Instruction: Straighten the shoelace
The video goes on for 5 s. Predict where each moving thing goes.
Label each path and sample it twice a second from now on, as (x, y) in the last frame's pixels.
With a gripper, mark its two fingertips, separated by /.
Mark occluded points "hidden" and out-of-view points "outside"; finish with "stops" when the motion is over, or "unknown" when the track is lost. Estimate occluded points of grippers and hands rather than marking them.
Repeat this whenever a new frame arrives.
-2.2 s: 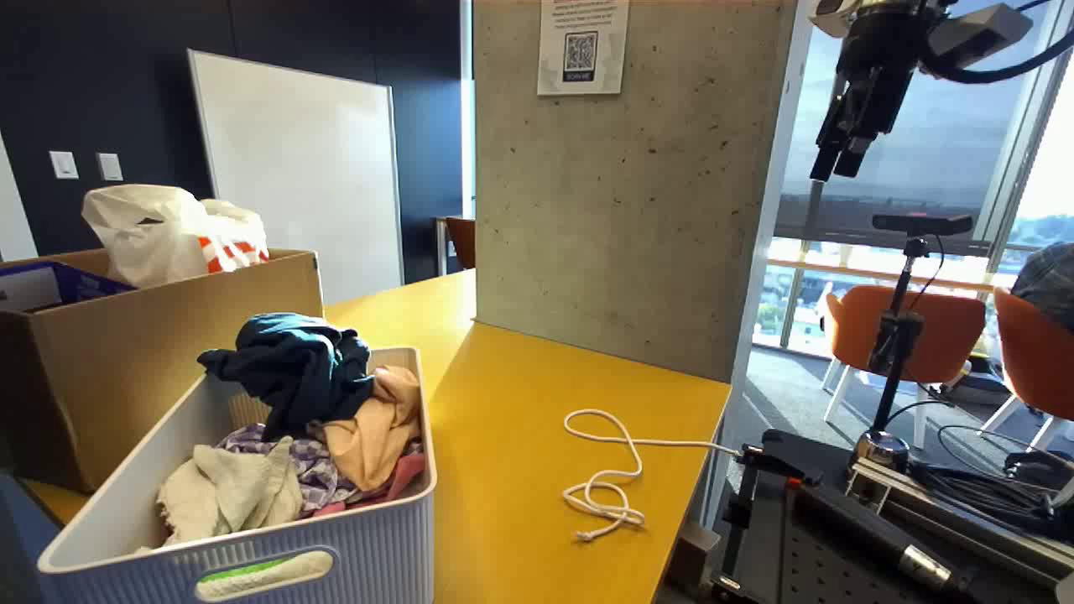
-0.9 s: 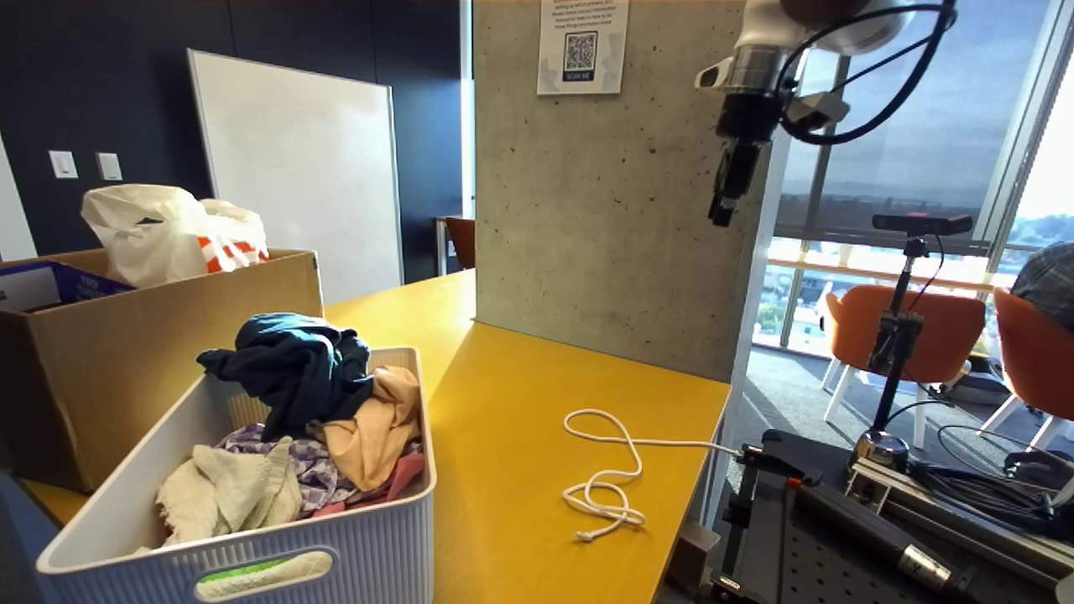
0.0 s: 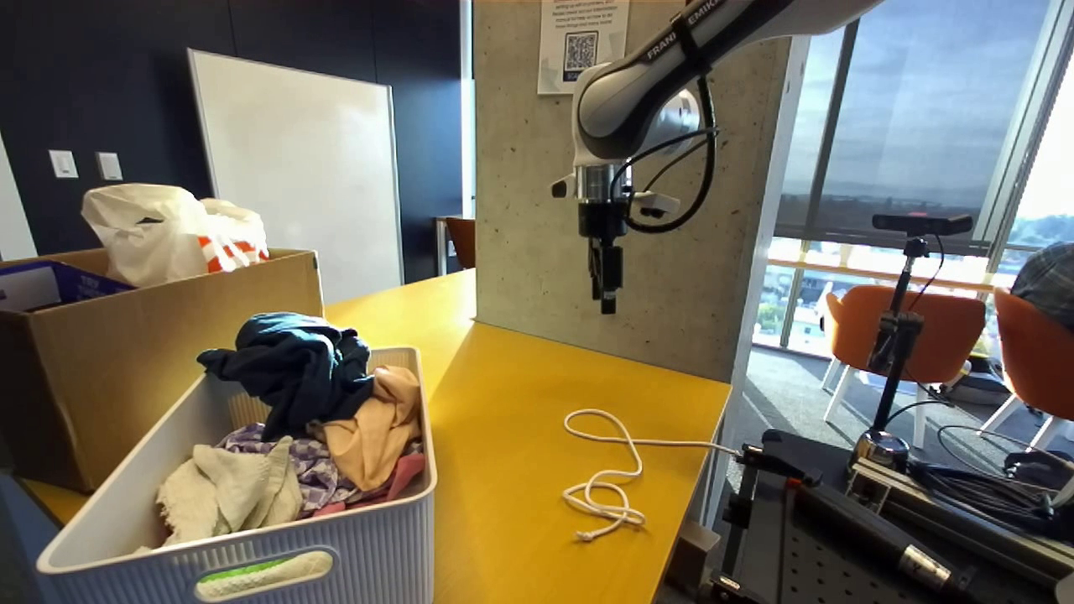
gripper: (600, 299)/(609, 313) (596, 298)/(606, 311) (636, 336)/(654, 357) (593, 397)/(613, 431) (568, 456)/(591, 499) (595, 462)/(618, 510) (595, 460)/(615, 508) (623, 509)/(643, 569) (651, 499)/(666, 559) (649, 497)/(655, 529) (651, 513)/(651, 515)

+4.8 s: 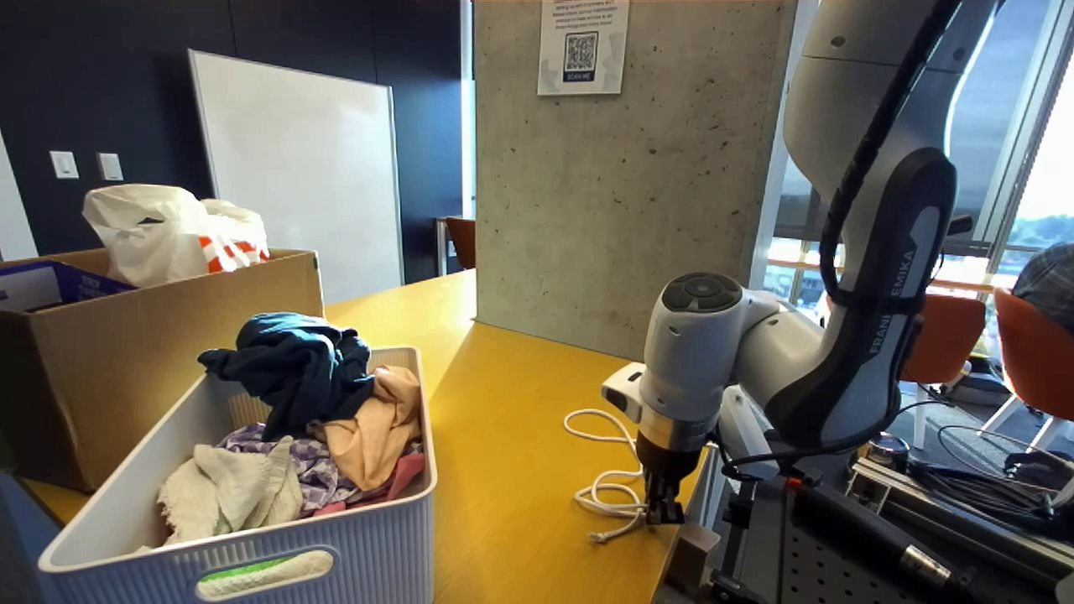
white shoelace: (628, 473) (628, 465) (628, 424) (632, 388) (645, 363) (600, 333) (547, 347) (508, 376) (454, 348) (472, 366) (499, 414)
gripper: (649, 510)/(652, 521) (649, 484)/(649, 486) (644, 387)/(644, 389) (667, 315)/(666, 316) (688, 263)/(687, 264) (615, 201)/(614, 201) (525, 217)/(524, 218) (479, 213)/(480, 214) (429, 100)/(431, 102) (429, 125)/(431, 126) (466, 222)/(467, 223)

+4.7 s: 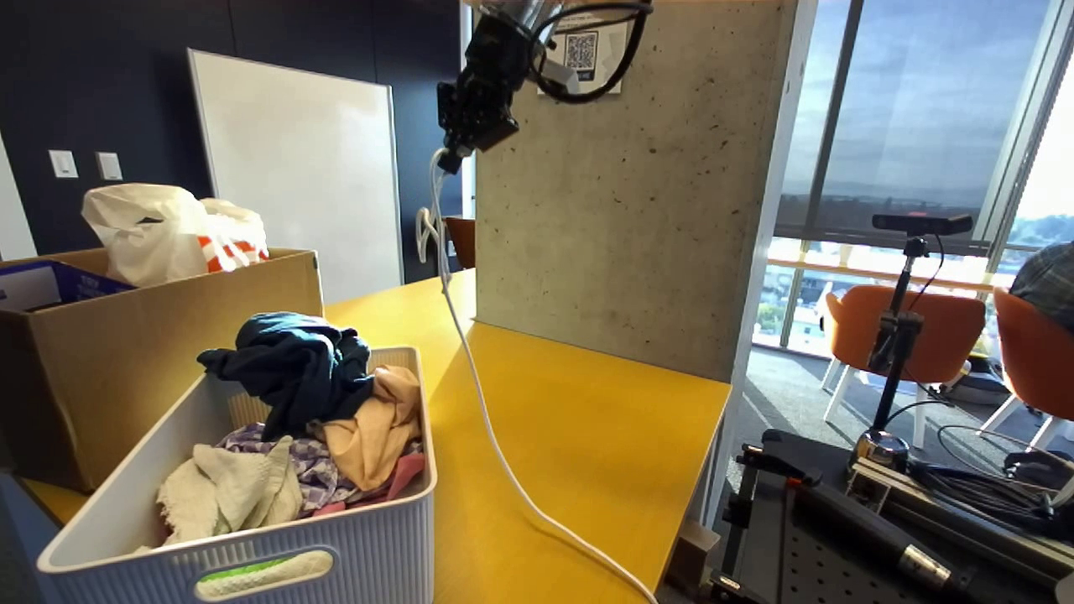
white shoelace: (490, 384) (507, 441) (521, 452) (534, 461) (546, 469) (548, 473) (549, 473) (549, 484) stops
gripper: (447, 171)/(449, 172) (482, 256)/(483, 257) (527, 300)/(528, 300) (556, 339)/(557, 339) (571, 350)/(572, 350) (588, 359)/(589, 359) (585, 362)/(584, 362) (578, 356)/(568, 364) (567, 380)/(555, 394) (574, 381)/(564, 399) (590, 402)/(582, 425)

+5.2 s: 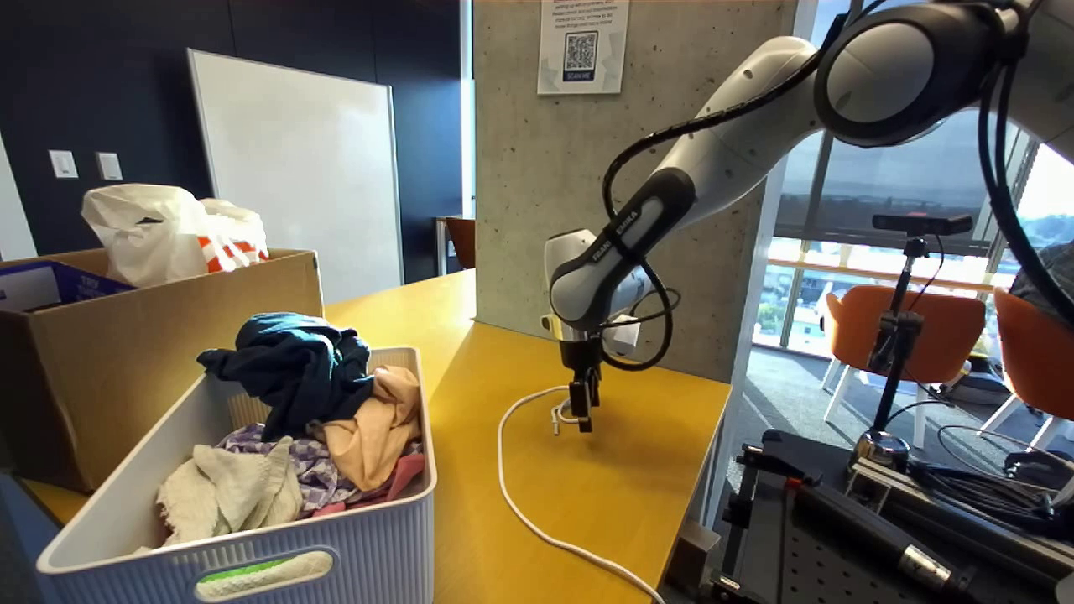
gripper: (594, 406)/(587, 430) (590, 402)/(585, 429) (578, 404)/(575, 432) (572, 415)/(571, 441) (569, 418)/(568, 428) (569, 421)/(569, 422) (580, 415)/(580, 415) (587, 394)/(587, 394) (593, 396)/(596, 409) (594, 393)/(602, 419) (583, 398)/(593, 425)

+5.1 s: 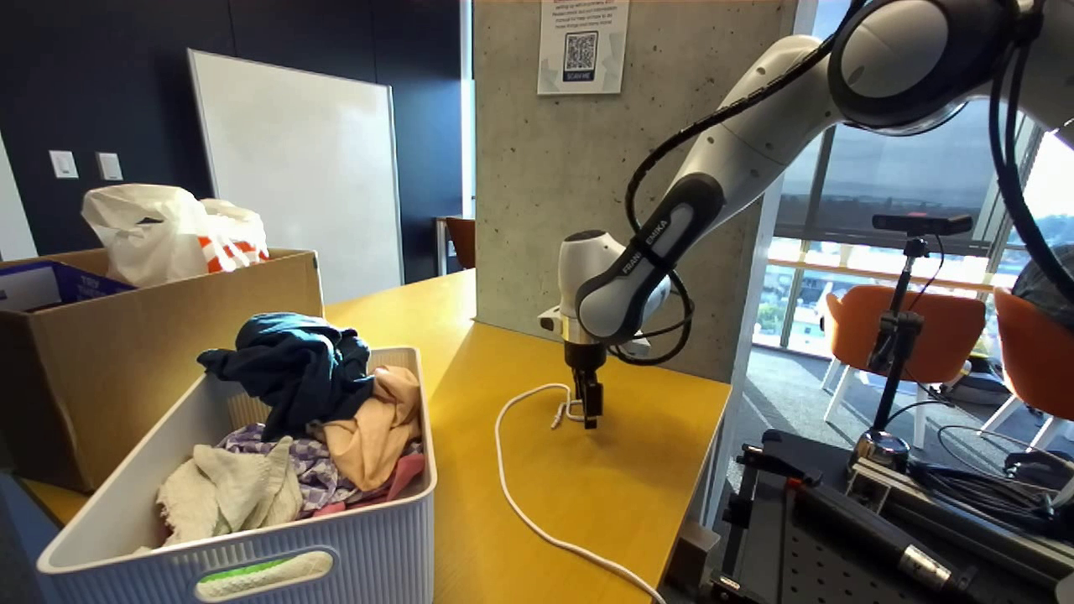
gripper: (581, 399)/(590, 426) (576, 409)/(586, 435) (576, 413)/(580, 425) (577, 416)/(578, 419) (585, 411)/(586, 415) (590, 395)/(591, 398) (594, 396)/(594, 398) (596, 375)/(596, 376) (577, 370)/(578, 371) (563, 345)/(564, 347) (556, 343)/(558, 345)

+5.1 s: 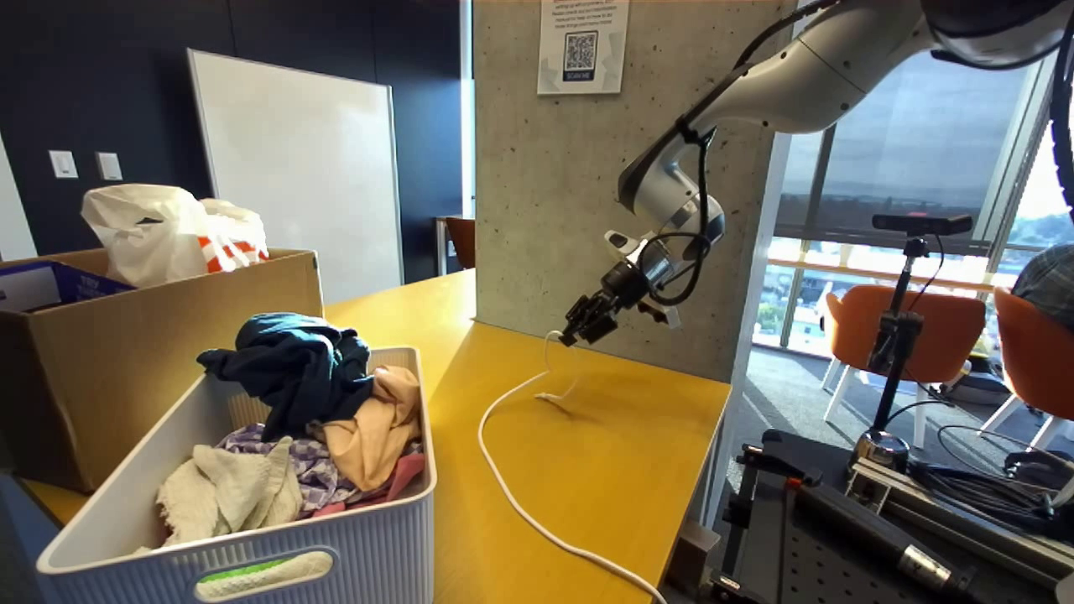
white shoelace: (542, 470) (542, 468) (533, 464) (537, 463) (562, 462) (558, 460) (544, 458) (555, 445) (536, 440) (561, 430) (594, 419)
gripper: (560, 345)/(562, 347) (566, 349)/(567, 351) (522, 313)/(525, 315) (544, 339)/(546, 341) (590, 350)/(591, 352) (561, 344)/(561, 346) (540, 332)/(541, 333) (554, 308)/(556, 310) (513, 293)/(517, 294) (505, 263)/(510, 263) (535, 279)/(543, 275)

